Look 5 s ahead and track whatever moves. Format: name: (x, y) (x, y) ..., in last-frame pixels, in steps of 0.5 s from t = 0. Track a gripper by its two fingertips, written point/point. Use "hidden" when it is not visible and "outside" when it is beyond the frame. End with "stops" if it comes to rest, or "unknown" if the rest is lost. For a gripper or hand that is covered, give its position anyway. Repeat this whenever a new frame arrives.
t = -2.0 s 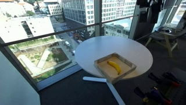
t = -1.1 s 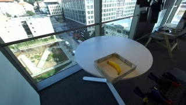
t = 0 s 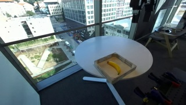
gripper: (146, 22)/(135, 23) (141, 20)/(130, 20) (139, 19)/(128, 19) (139, 19)/(127, 20) (137, 21)/(126, 22) (137, 23)/(126, 24) (135, 26)/(124, 26) (132, 30)/(121, 31) (128, 34)/(118, 36) (125, 38)/(115, 39) (124, 40)/(114, 42)

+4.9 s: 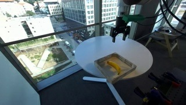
gripper: (124, 40)/(114, 42) (124, 42)/(115, 44) (123, 44)/(115, 46) (123, 45)/(114, 47) (123, 45)/(114, 47) (123, 46)/(114, 48) (121, 47)/(113, 49) (122, 48)/(113, 51) (122, 50)/(114, 53) (122, 52)/(114, 55) (121, 54)/(113, 57)

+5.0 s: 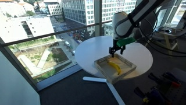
gripper: (121, 54)/(113, 57) (121, 56)/(113, 59) (122, 58)/(114, 61) (122, 60)/(114, 63) (122, 61)/(114, 64) (122, 61)/(114, 64) (122, 61)/(114, 64) (122, 62)/(114, 65) (122, 63)/(115, 66) stops

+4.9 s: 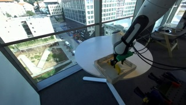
yellow banana: (115, 66) (116, 66) (117, 66) (117, 66) (118, 66) (119, 66) (119, 65) (119, 64) (119, 63) (116, 61) (112, 57)
gripper: (122, 64)/(115, 67) (121, 65)/(116, 67) (120, 66)/(117, 67) (120, 66)/(117, 67) (121, 66)/(117, 67) (122, 65)/(119, 67) (122, 64)/(119, 66) (123, 64)/(120, 66) (124, 62)/(120, 64) (120, 59)/(117, 61) (115, 57)/(112, 58)

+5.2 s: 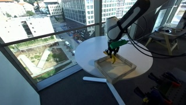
yellow banana: (111, 56) (111, 55) (113, 55) (116, 56) (116, 56) (116, 56) (116, 56) (116, 56) (115, 55) (115, 51) (116, 48)
gripper: (115, 56)/(111, 57) (115, 55)/(111, 56) (117, 55)/(114, 56) (120, 55)/(116, 57) (120, 56)/(116, 57) (120, 56)/(116, 57) (120, 56)/(116, 57) (120, 56)/(116, 57) (119, 55)/(116, 56) (118, 51)/(114, 52) (120, 48)/(116, 49)

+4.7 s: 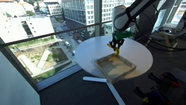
yellow banana: (115, 49) (117, 47) (119, 45) (123, 45) (125, 43) (128, 43) (131, 42) (134, 41) (136, 41) (137, 41) (137, 44)
gripper: (118, 49)/(115, 50) (121, 48)/(117, 49) (123, 46)/(119, 47) (127, 45)/(123, 46) (130, 45)/(125, 45) (132, 44)/(128, 45) (135, 43)/(131, 44) (138, 43)/(134, 43) (140, 42)/(136, 42) (141, 42)/(137, 43) (141, 45)/(137, 45)

